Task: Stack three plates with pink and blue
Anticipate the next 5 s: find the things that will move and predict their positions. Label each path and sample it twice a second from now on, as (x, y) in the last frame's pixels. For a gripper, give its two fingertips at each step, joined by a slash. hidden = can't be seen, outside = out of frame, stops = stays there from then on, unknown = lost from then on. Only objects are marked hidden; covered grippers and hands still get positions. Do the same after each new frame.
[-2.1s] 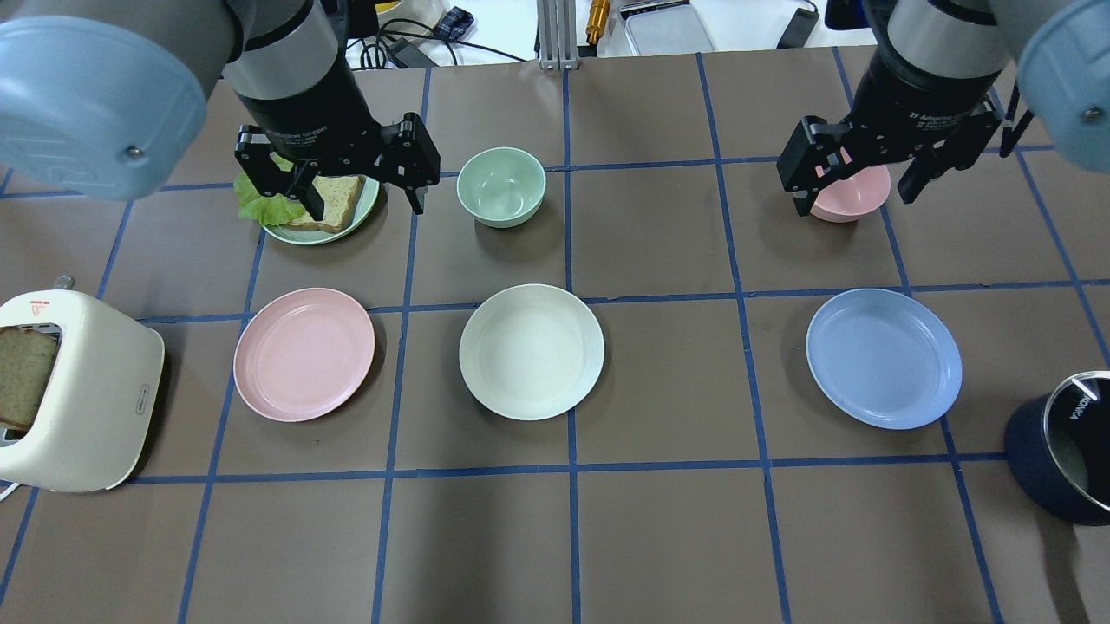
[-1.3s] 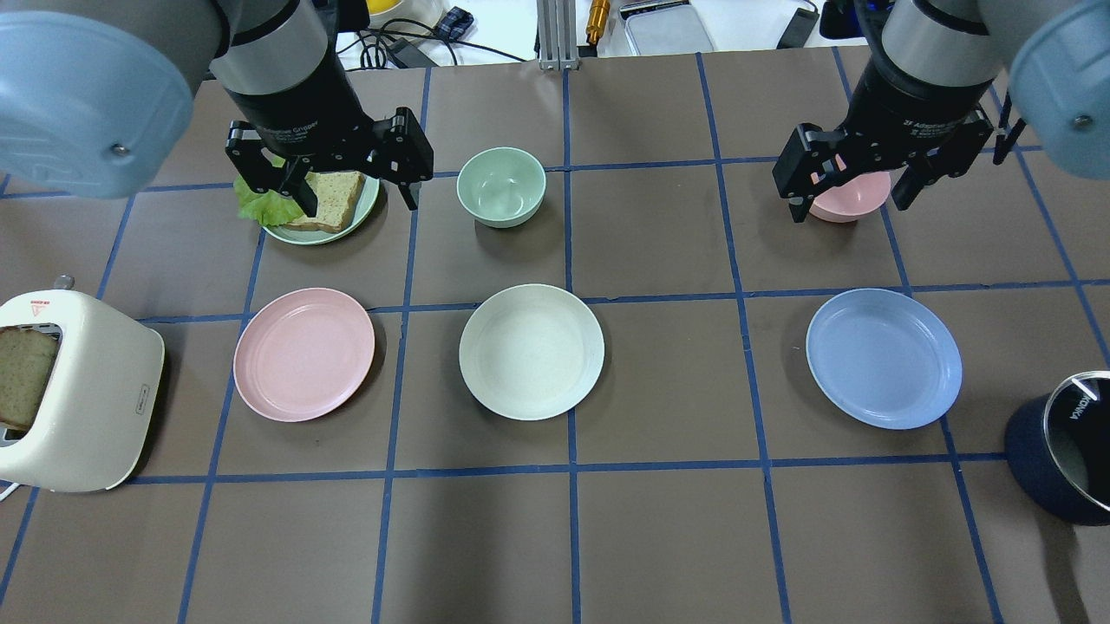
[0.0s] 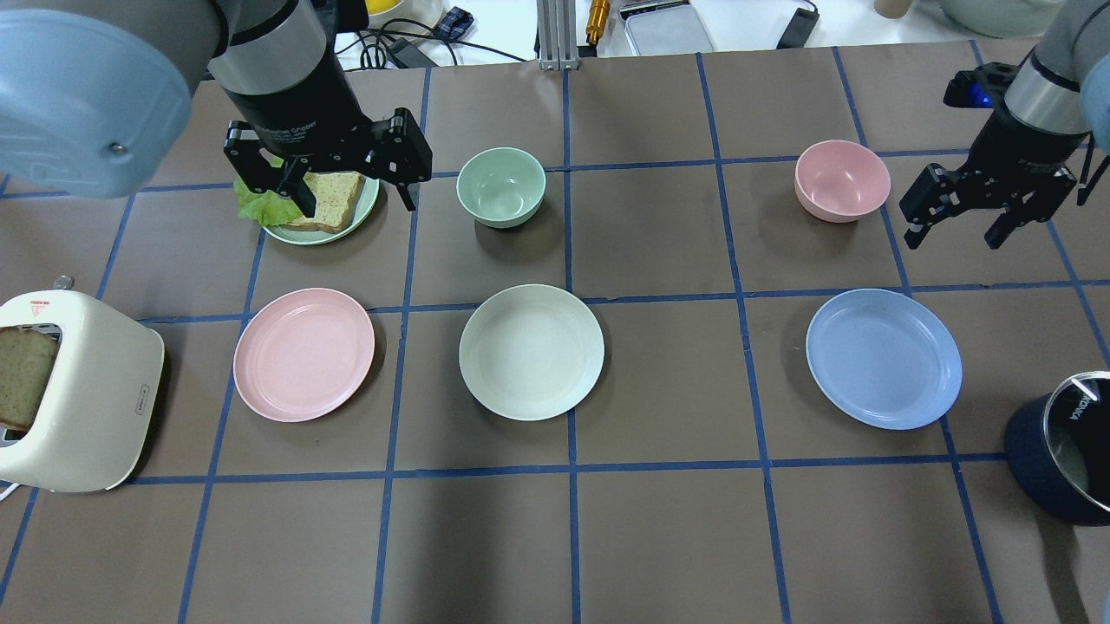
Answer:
robot's right gripper: (911, 245)/(986, 245) (929, 294)/(994, 289) (937, 309)/(999, 298) (938, 333)/(1000, 325) (938, 342)/(1000, 337) (930, 339)/(995, 341) (921, 349)/(986, 350) (932, 352)/(971, 353) (947, 353)/(953, 353) (948, 350)/(954, 350) (954, 340)/(959, 340)

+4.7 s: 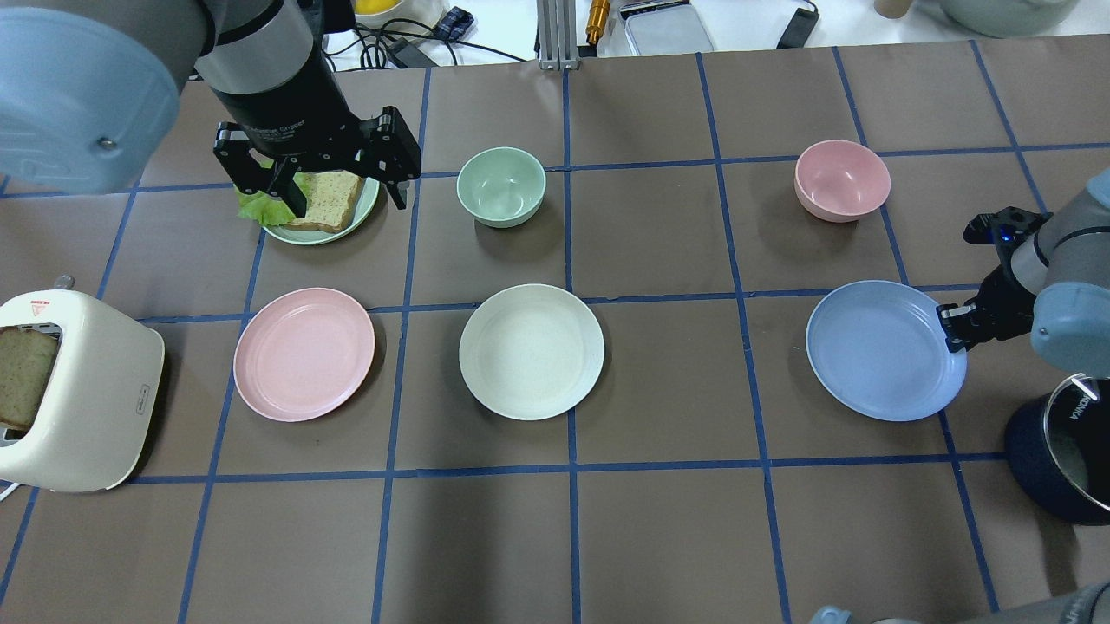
blue plate: (886, 350) (885, 340) (883, 330) (881, 324) (880, 320) (874, 319) (874, 317) (873, 313) (871, 309) stops
pink plate: (303, 354) (303, 354) (303, 354) (303, 354) (303, 354) (302, 357) (306, 348) (370, 338) (441, 329) (513, 319) (521, 333)
robot's left gripper: (308, 210)/(399, 202) (319, 237)/(406, 231) (322, 310)/(393, 309) (334, 362)/(396, 364) (360, 371)/(381, 372) (368, 365)/(377, 366) (382, 347)/(385, 347) (467, 317)/(470, 318) (550, 328)/(553, 328) (576, 325)/(579, 325) (578, 338)/(581, 338)
robot's right gripper: (951, 346)/(957, 346) (953, 332)/(957, 332) (956, 319)/(959, 319) (959, 312)/(963, 312) (955, 311)/(959, 311) (948, 307)/(952, 307) (950, 305)/(954, 305) (952, 296)/(955, 296) (948, 295)/(952, 295) (947, 293)/(951, 293) (939, 292)/(942, 292)

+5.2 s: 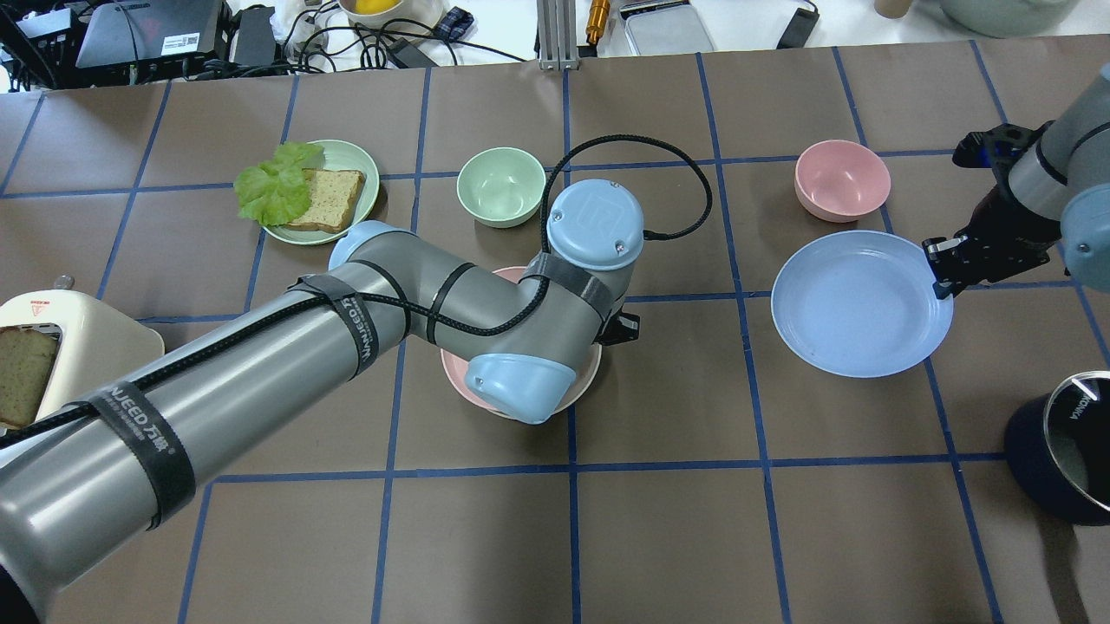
blue plate: (862, 303) (862, 303) (859, 303) (801, 297) (711, 299) (605, 306) (543, 314) (535, 336) (531, 345) stops
robot's left gripper: (579, 341)/(582, 342) (589, 341)/(594, 342) (571, 328)/(618, 333) (500, 284)/(571, 287) (403, 242)/(482, 243) (368, 231)/(451, 228) (344, 226)/(428, 221) (339, 225)/(423, 219) (333, 219)/(420, 213) stops
robot's right gripper: (938, 292)/(942, 292) (938, 293)/(942, 293) (938, 292)/(942, 292) (896, 289)/(900, 290) (761, 299)/(764, 299) (632, 313)/(636, 314) (607, 314)/(611, 315) (598, 333)/(602, 334) (587, 327)/(621, 330) (609, 284)/(674, 287) (710, 210)/(782, 213)

